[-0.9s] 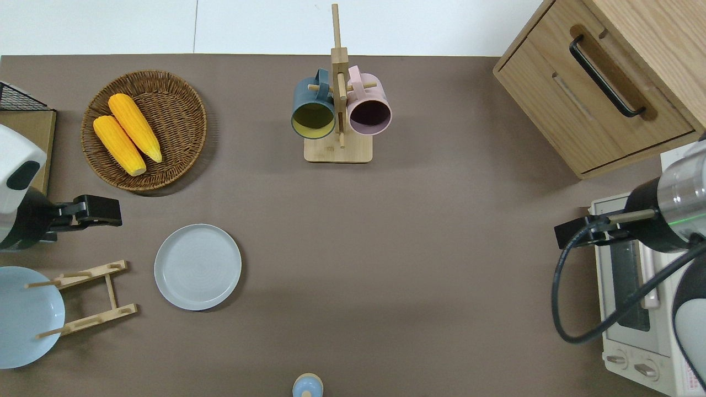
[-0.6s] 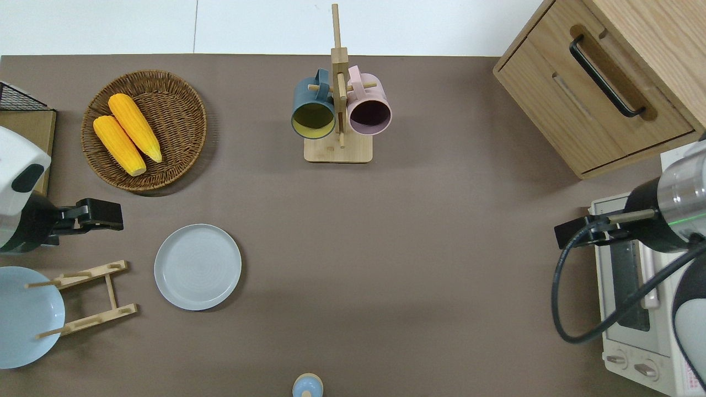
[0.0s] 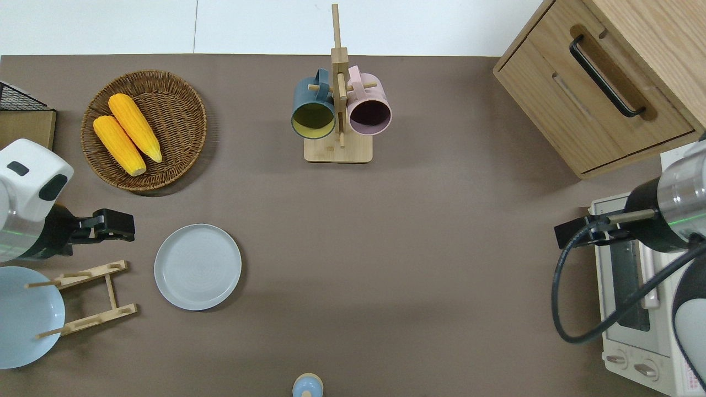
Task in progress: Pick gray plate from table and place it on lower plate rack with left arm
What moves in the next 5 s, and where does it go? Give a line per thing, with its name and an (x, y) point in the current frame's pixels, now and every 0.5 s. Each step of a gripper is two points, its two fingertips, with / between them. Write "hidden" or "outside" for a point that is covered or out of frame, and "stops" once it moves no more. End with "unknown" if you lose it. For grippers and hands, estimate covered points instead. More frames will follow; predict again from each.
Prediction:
gray plate: (197, 267) (197, 267) (197, 267) (197, 267) (197, 255) (179, 255) (158, 257) (137, 259) (101, 272) (63, 285) (61, 290)
left gripper: (134, 218)/(135, 238) (160, 228)/(161, 245) (171, 244)/(170, 258) (183, 253)/(179, 268) (176, 249)/(175, 258) (157, 246)/(156, 255) (137, 243)/(134, 253) (116, 240)/(113, 252) (84, 239)/(82, 249) (52, 238)/(51, 247) (31, 265)/(22, 273)

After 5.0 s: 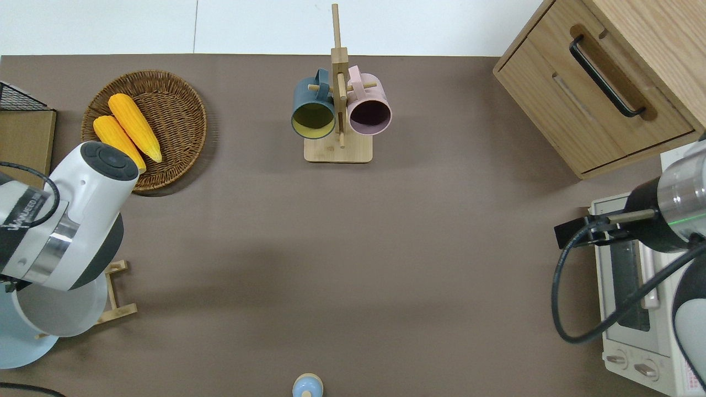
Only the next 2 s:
gray plate: (61, 290) (76, 296) stops
left gripper: (31, 265)/(22, 273) (45, 288)/(12, 292) (75, 265)/(50, 274) (105, 239)/(91, 254) (136, 213)/(132, 234)

